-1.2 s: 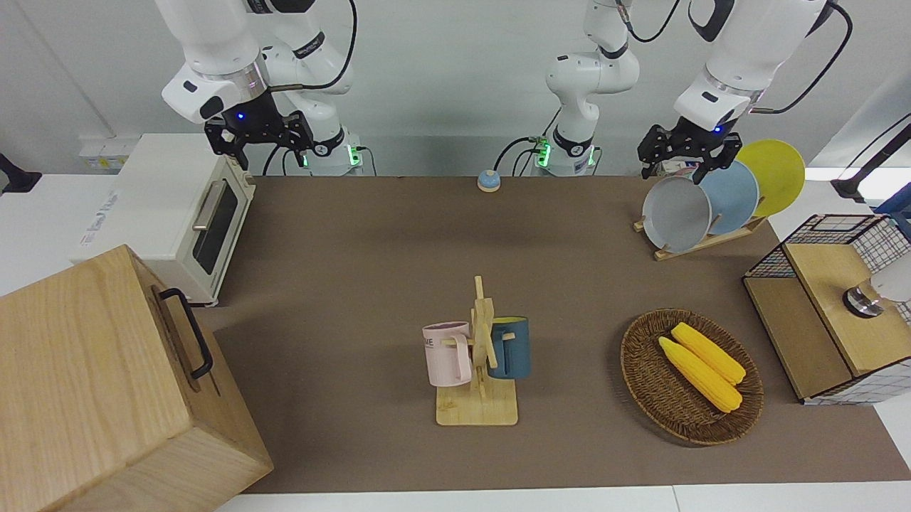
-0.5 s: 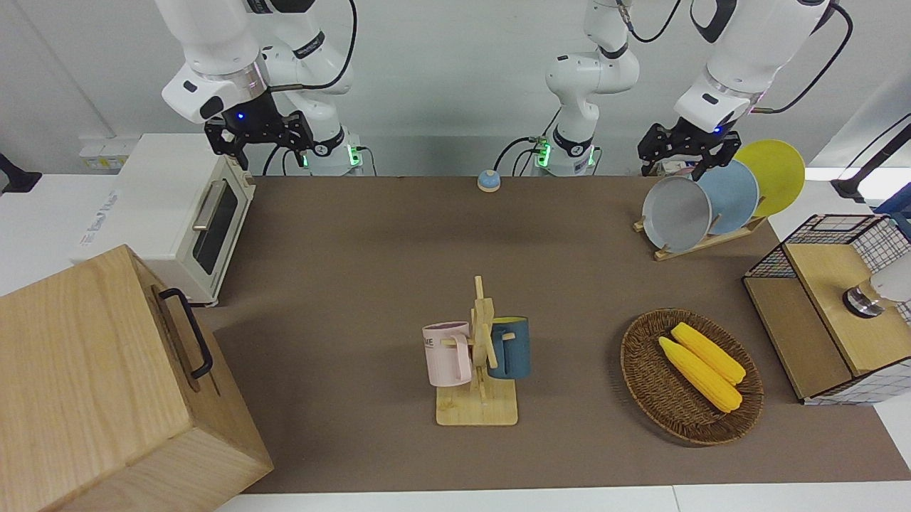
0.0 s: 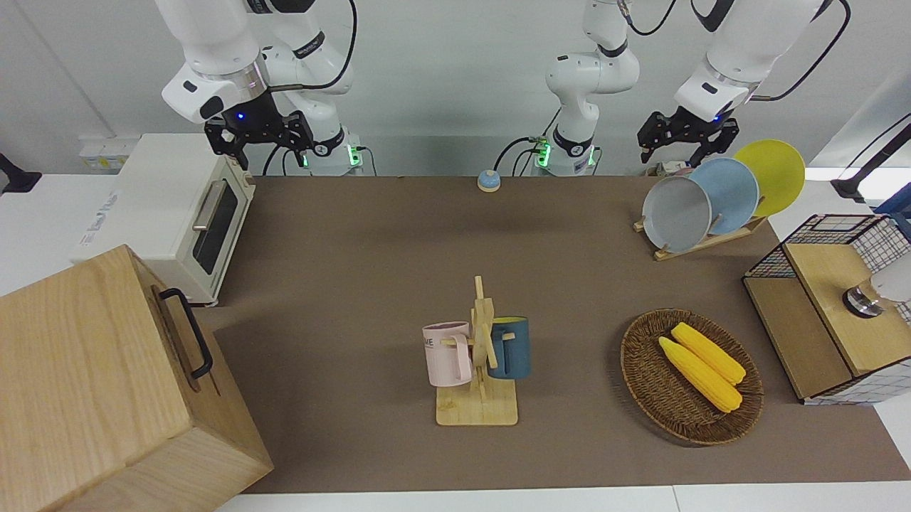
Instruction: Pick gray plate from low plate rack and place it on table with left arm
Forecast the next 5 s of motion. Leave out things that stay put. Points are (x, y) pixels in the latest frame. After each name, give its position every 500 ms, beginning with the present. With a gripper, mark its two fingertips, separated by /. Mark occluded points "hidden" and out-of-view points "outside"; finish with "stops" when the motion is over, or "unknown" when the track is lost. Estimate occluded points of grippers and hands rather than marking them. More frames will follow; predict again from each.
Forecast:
gray plate: (676, 213) (676, 213) (676, 213) (676, 213) (676, 213) (676, 213) (676, 213) (676, 213) (679, 211) (666, 208) (646, 204)
right gripper: (643, 162)/(692, 166) (643, 158)/(690, 162) (650, 164)/(697, 165) (658, 171)/(703, 167) (665, 182)/(708, 175) (673, 193)/(713, 184) (683, 202)/(712, 193) (693, 203)/(701, 200) (698, 200)/(702, 197) (685, 198)/(690, 196) (667, 196)/(671, 195)

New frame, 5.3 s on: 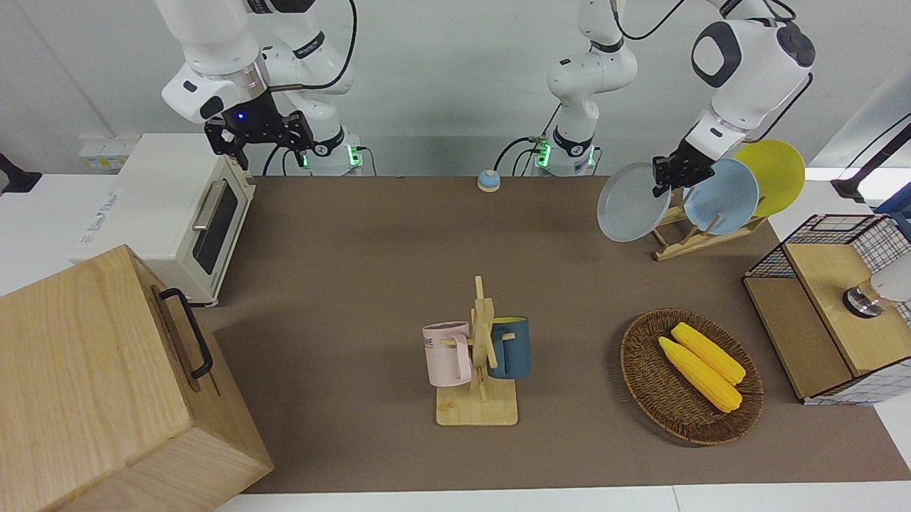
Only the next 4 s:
gray plate: (633, 202) (614, 209) (595, 216) (585, 222) (581, 228) (576, 234) stops
right gripper: (655, 195)/(659, 195) (636, 204)/(639, 205) (617, 214)/(620, 215) (608, 219)/(615, 222) (605, 220)/(621, 227) (603, 222)/(627, 232) (621, 212)/(653, 221) (644, 199)/(685, 206) (665, 188)/(713, 193)

